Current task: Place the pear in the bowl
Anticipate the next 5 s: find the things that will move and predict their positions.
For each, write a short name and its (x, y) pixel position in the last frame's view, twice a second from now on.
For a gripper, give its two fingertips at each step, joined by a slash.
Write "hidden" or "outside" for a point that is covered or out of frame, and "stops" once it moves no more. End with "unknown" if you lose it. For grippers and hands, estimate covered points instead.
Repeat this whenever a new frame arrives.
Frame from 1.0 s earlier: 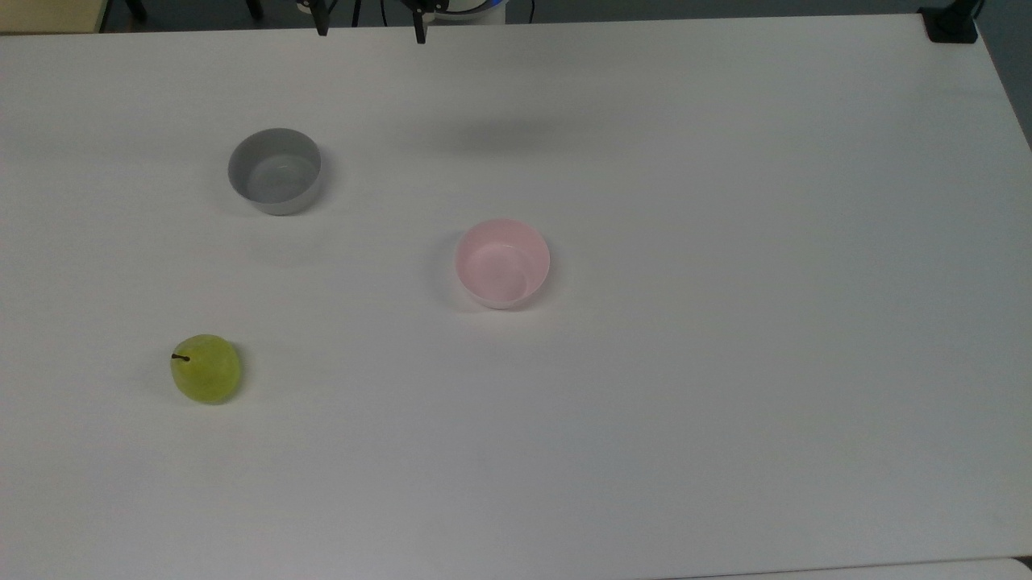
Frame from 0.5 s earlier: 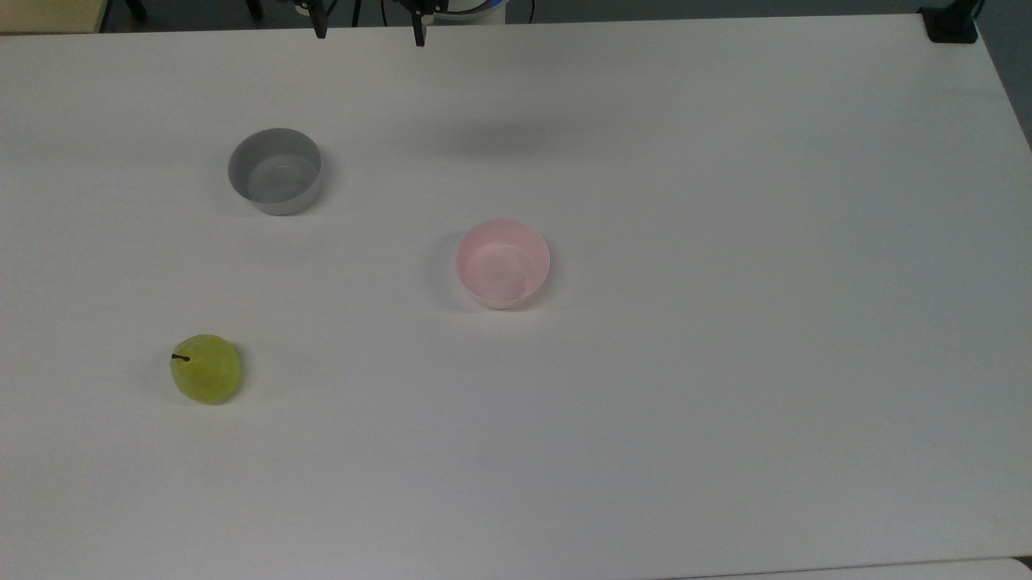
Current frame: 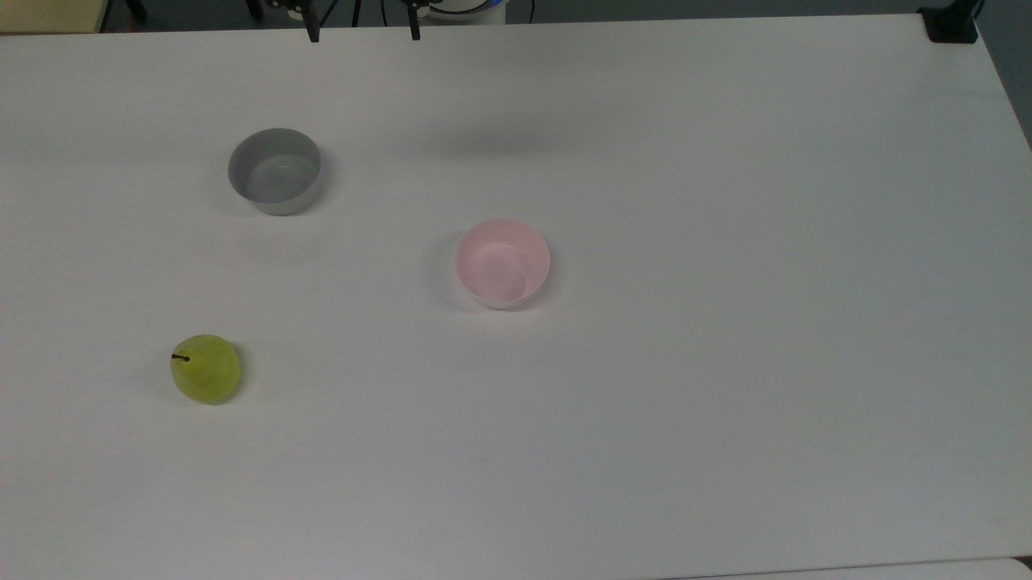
green pear: (206, 369) (206, 369) (206, 369) (206, 369) (205, 370) (201, 374) (275, 327) (394, 270) (477, 249) (504, 249) (500, 254)
gripper: (321, 40)/(412, 38) (237, 124)/(327, 127) (141, 260)/(225, 273) (142, 326)/(222, 340) (160, 354)/(231, 368) (167, 372)/(208, 381) (207, 334)/(252, 340) (414, 236)/(457, 230) (479, 234)/(519, 226) (487, 260)/(526, 252) (485, 262)/(522, 255)

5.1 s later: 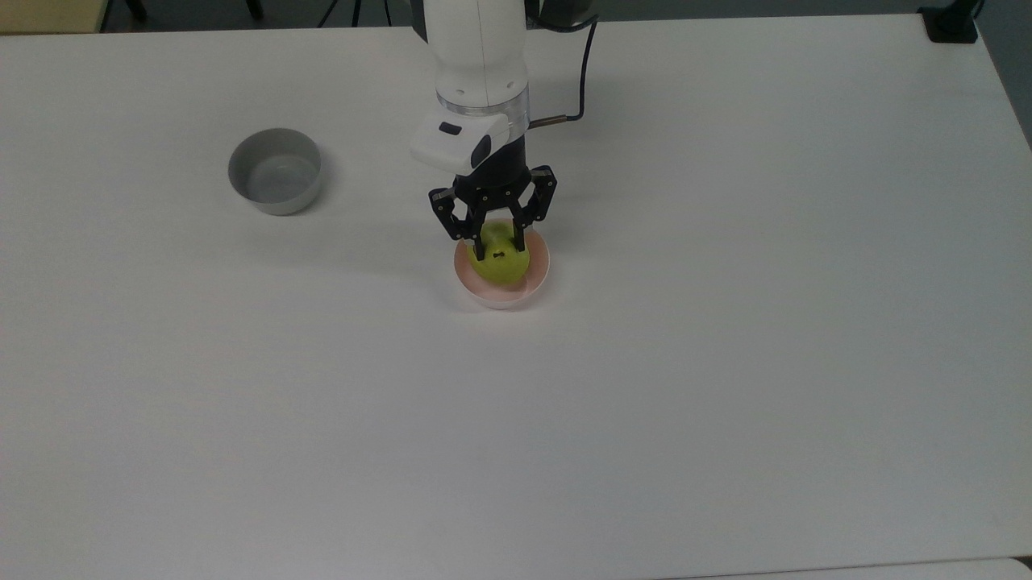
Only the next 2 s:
gripper: (485, 263)/(522, 256) (457, 266)/(522, 254) (424, 187)/(508, 180) (364, 82)/(451, 89) (335, 60)/(424, 67)

